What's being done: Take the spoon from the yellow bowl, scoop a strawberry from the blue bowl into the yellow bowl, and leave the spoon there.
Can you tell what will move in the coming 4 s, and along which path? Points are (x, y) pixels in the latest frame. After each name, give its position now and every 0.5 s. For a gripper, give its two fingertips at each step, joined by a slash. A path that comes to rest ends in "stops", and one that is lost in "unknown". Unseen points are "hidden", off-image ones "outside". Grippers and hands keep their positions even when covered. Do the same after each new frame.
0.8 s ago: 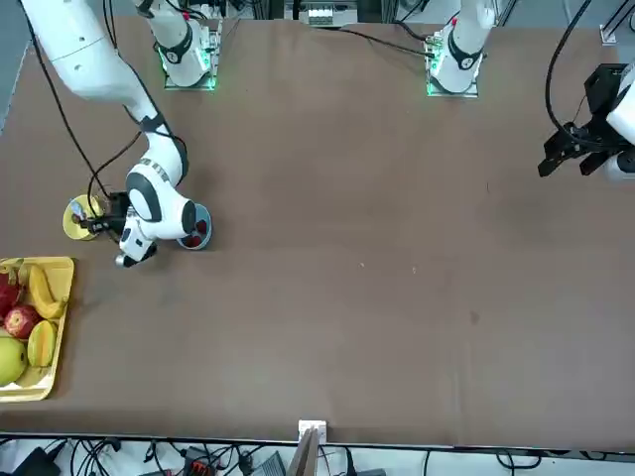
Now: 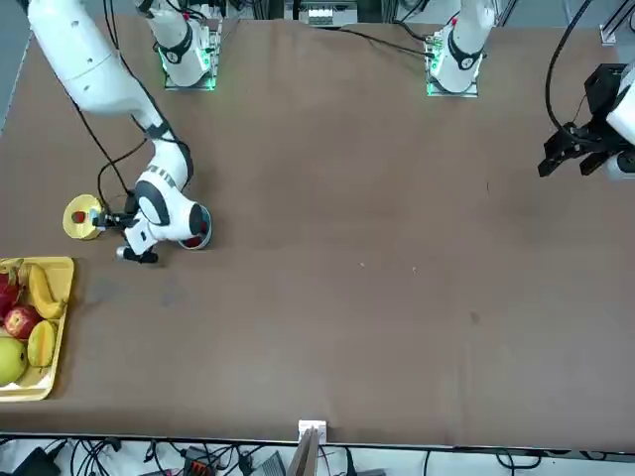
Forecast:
left gripper: (94, 223)/(94, 219) (89, 221)/(89, 216) (95, 220)/(96, 215) (94, 220)/(96, 212) (101, 220)/(95, 211) (113, 206)/(87, 206) (94, 194)/(61, 190) (95, 184)/(57, 180) (95, 178)/(55, 176)

